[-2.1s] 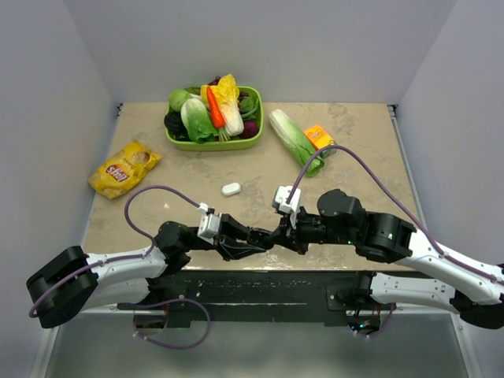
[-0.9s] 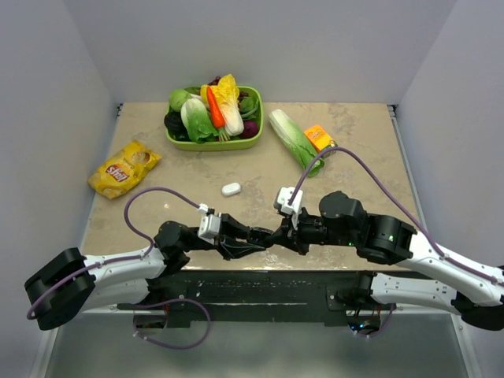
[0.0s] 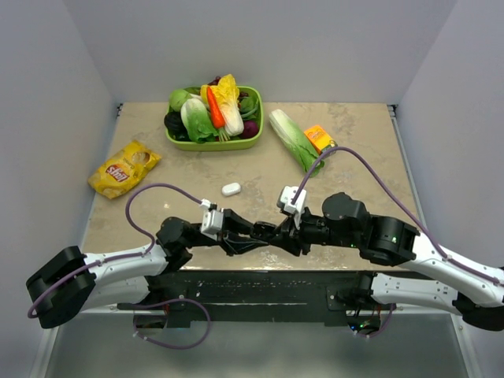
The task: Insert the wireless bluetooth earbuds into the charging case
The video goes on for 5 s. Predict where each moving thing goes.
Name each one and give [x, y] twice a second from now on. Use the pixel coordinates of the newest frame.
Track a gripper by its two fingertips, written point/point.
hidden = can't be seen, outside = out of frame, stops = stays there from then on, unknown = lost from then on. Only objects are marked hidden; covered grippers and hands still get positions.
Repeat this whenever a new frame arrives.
black charging case: [264, 231] [263, 231] [244, 240] [243, 232] [244, 230] [238, 227] [234, 225] stops
black earbud: [269, 233] [269, 232] [251, 242] [249, 234] [249, 232] [244, 230] [240, 228] stops
robot's left gripper: [270, 233]/[269, 242] [268, 230]/[268, 239] [250, 239]/[250, 248] [245, 230]/[247, 238] [251, 234]/[253, 241] [248, 232]/[249, 240] [239, 226]/[239, 234] stops
robot's right gripper: [270, 241]/[273, 231] [285, 224]/[294, 208] [269, 219]/[282, 210] [253, 232]/[253, 231] [256, 245]/[256, 245] [271, 204]/[271, 203] [250, 227]/[256, 223] [243, 230]/[247, 226] [242, 230]/[249, 224] [241, 222]/[250, 214] [242, 231]/[249, 224]

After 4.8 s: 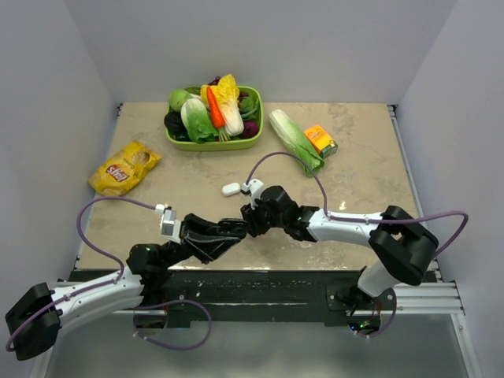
black charging case: [232, 227] [232, 227] [232, 227] [232, 227] [232, 227] [232, 227] [234, 218] [246, 232] [251, 246] [251, 253] [251, 255]
black earbud: [239, 229] [239, 229] [239, 229] [239, 229] [239, 229] [239, 229] [240, 221] [251, 236] hidden hidden hidden
black earbud: hidden hidden hidden hidden hidden hidden [280, 201] [269, 230] hidden hidden hidden
robot's left gripper: [240, 229]/[240, 237] [240, 230]/[241, 237] [240, 230]/[240, 237] [239, 229]/[239, 237] [240, 229]/[240, 237] [240, 229]/[240, 237] [241, 223]/[243, 229] [249, 234]/[250, 240] [256, 253]/[256, 258] [257, 258]/[256, 266] [258, 259]/[256, 267]
robot's right gripper: [242, 228]/[248, 222] [243, 233]/[250, 226] [242, 231]/[249, 224] [247, 227]/[252, 223] [251, 222]/[252, 222] [257, 221]/[257, 221] [278, 202]/[279, 202] [273, 227]/[273, 227] [263, 248]/[263, 247] [255, 251]/[255, 250] [251, 255]/[251, 254]

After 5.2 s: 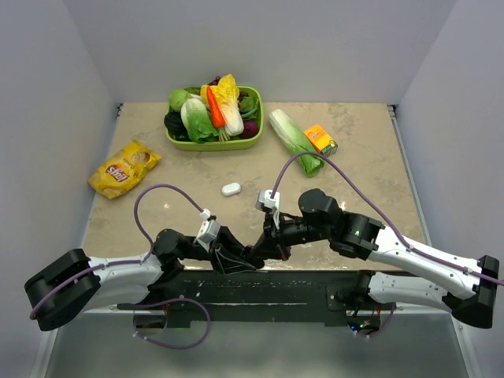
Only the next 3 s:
black charging case: [251, 255] [251, 255] [252, 253] [255, 248] [260, 220] [259, 208] [257, 202]
robot's left gripper: [258, 259]/[256, 267] [259, 259]/[257, 267] [260, 254]/[258, 262] [259, 252]/[258, 260] [264, 216]/[267, 221] [260, 206]/[265, 207] [254, 202]/[263, 202]
robot's right gripper: [250, 254]/[250, 254] [247, 253]/[247, 252] [248, 256]/[252, 241] [258, 221]/[258, 221] [281, 214]/[293, 208] [282, 224]/[296, 218] [281, 224]/[295, 219]

